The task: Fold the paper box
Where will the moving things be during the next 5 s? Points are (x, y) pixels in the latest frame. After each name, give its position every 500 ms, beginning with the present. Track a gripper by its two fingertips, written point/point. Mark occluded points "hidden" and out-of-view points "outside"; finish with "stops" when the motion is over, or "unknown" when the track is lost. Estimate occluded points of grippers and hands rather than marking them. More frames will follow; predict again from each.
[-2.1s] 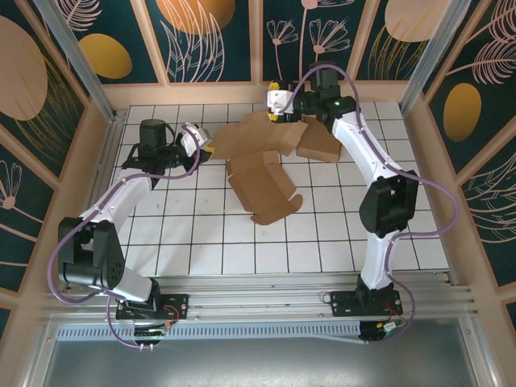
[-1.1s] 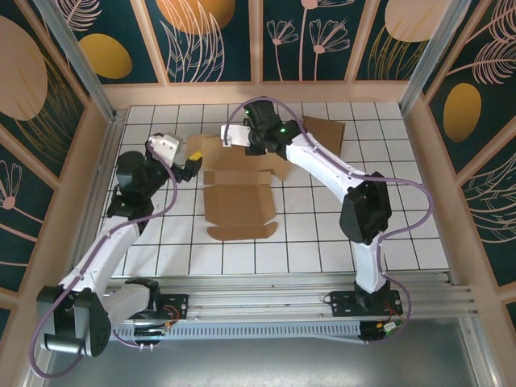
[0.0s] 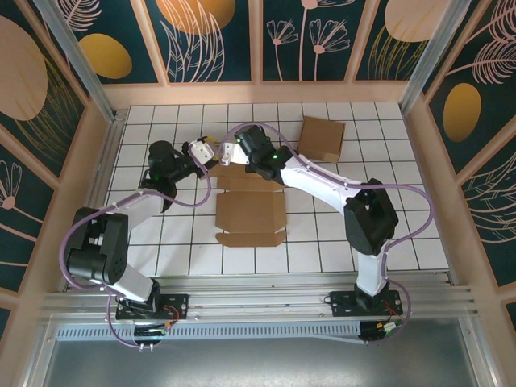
unfolded brown cardboard box: (252, 191) (252, 189) (271, 193) (268, 199) (265, 204) (263, 201) (255, 191) (250, 179) (253, 178) (254, 182) (256, 187)
robot's left gripper: (216, 142)/(222, 151) (227, 146)/(227, 146) (239, 148)/(239, 148) (240, 148)/(240, 148) (243, 155)/(243, 155) (248, 153)/(248, 153) (250, 146)/(250, 146) (249, 142)/(256, 148) (217, 157)/(226, 161) (232, 156)/(238, 158) (252, 169)/(256, 171)
robot's right gripper: (253, 148)/(253, 148) (255, 155)/(258, 143) (277, 117)/(297, 104) (268, 150)/(282, 145) (265, 161)/(277, 156) (269, 165)/(279, 154) (277, 153)/(278, 151) (279, 145)/(280, 144) (281, 146)/(282, 145) stops

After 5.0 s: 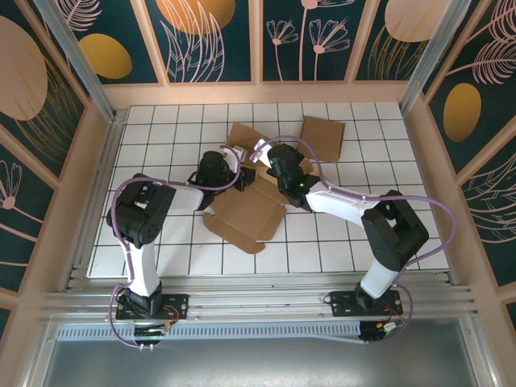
unfolded brown cardboard box: (256, 187) (254, 184) (253, 182) (255, 184) (264, 182) (267, 184) (269, 187) (267, 188) (260, 189) (253, 190) (246, 192)
robot's left gripper: (252, 169)/(256, 170) (221, 139)/(235, 145) (219, 125)/(230, 137) (229, 150)/(233, 155) (249, 157)/(249, 157) (249, 162)/(249, 162) (256, 155)/(256, 155) (258, 153)/(258, 153) (261, 160)/(263, 164) (254, 160)/(264, 175) (219, 142)/(238, 150)
robot's right gripper: (282, 149)/(282, 148) (281, 148)/(282, 147) (277, 148)/(277, 147) (277, 147)/(277, 146) (275, 147)/(278, 141) (254, 168)/(272, 147) (300, 132)/(317, 132) (292, 156)/(300, 158) (286, 158)/(293, 158) (279, 160)/(288, 158) (270, 162)/(280, 158)

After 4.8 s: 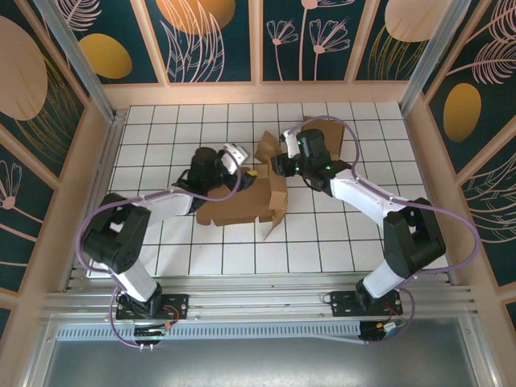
unfolded brown cardboard box: (248, 190) (242, 192) (242, 193) (244, 193) (243, 192) (242, 190) (241, 184) (239, 181) stops
robot's left gripper: (239, 155)/(254, 171) (226, 134)/(243, 142) (243, 144)/(249, 161) (261, 141)/(262, 161) (272, 141)/(272, 155) (268, 156)/(268, 156) (265, 151)/(265, 151) (266, 148)/(266, 148) (259, 156)/(259, 156) (249, 162)/(251, 164) (256, 164)/(261, 175)
robot's right gripper: (274, 161)/(284, 157) (260, 165)/(270, 160) (265, 167)/(276, 162) (271, 168)/(282, 163) (271, 167)/(281, 163) (270, 167)/(284, 162) (274, 154)/(294, 159) (267, 172)/(280, 176) (270, 169)/(282, 173) (264, 168)/(276, 171) (262, 167)/(274, 169)

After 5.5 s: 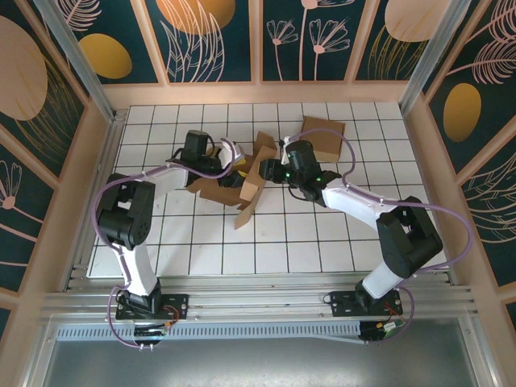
unfolded brown cardboard box: (238, 177) (238, 177) (237, 177) (237, 177) (236, 177) (234, 173) (245, 166) (261, 166) (269, 167) (269, 170) (270, 173)
robot's left gripper: (244, 163)/(249, 176) (237, 132)/(243, 147) (247, 129)/(251, 142) (253, 134)/(254, 147) (264, 141)/(265, 159) (261, 145)/(261, 145) (258, 133)/(258, 133) (255, 136)/(261, 139) (218, 122)/(227, 129) (231, 120)/(236, 130) (242, 139)/(242, 149)
robot's right gripper: (262, 167)/(273, 168) (261, 166)/(272, 167) (258, 166)/(268, 166) (258, 166)/(268, 166) (257, 166)/(268, 165) (254, 162)/(274, 163) (267, 151)/(284, 152) (279, 151)/(291, 148) (282, 152)/(291, 146) (279, 153)/(286, 146) (278, 151)/(285, 143)

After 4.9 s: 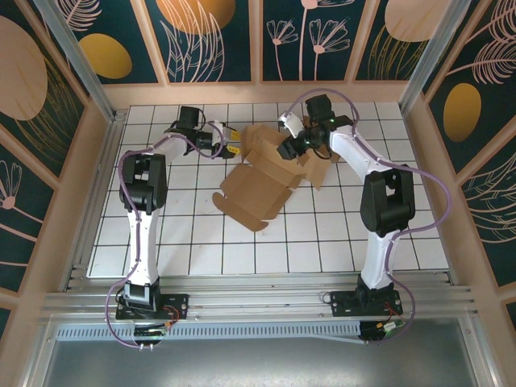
unfolded brown cardboard box: (270, 173) (271, 173) (272, 175) (270, 169) (267, 164) (265, 162) (264, 164) (261, 167) stops
robot's left gripper: (241, 140)/(241, 150) (253, 142)/(252, 153) (261, 140)/(261, 156) (261, 135)/(264, 146) (260, 133)/(266, 140) (265, 132)/(266, 132) (266, 127)/(266, 127) (248, 137)/(250, 138) (240, 138)/(255, 141) (229, 98)/(244, 96) (244, 123)/(253, 120)
robot's right gripper: (279, 152)/(286, 145) (278, 150)/(285, 143) (280, 152)/(287, 145) (279, 146)/(286, 138) (280, 145)/(288, 139) (280, 141)/(289, 136) (278, 139)/(287, 134) (273, 123)/(292, 123) (298, 118)/(313, 130) (290, 132)/(300, 140) (284, 130)/(289, 134)

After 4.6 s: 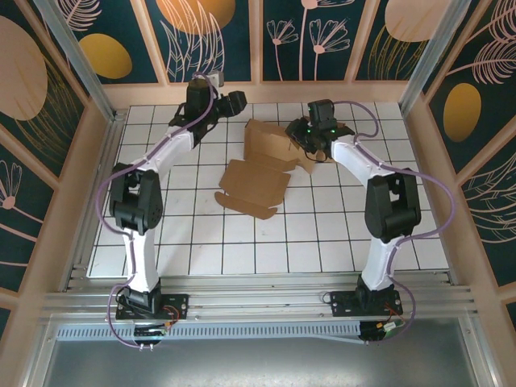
unfolded brown cardboard box: (263, 167) (262, 169) (266, 175) (269, 179) stops
robot's left gripper: (229, 100)/(243, 97) (245, 124)/(253, 121) (238, 137)/(244, 134) (240, 140)/(246, 137) (242, 140)/(249, 138) (241, 140)/(250, 138) (230, 143)/(245, 136) (225, 152)/(240, 144) (230, 149)/(245, 148) (261, 176)/(272, 178) (278, 191)/(279, 191)
robot's right gripper: (290, 132)/(298, 139) (283, 130)/(288, 135) (274, 131)/(283, 137) (299, 156)/(311, 164) (289, 170)/(299, 174) (279, 166)/(285, 167) (282, 168)/(287, 168) (281, 168)/(295, 169) (310, 143)/(331, 141) (302, 148)/(316, 145) (297, 151)/(303, 150)

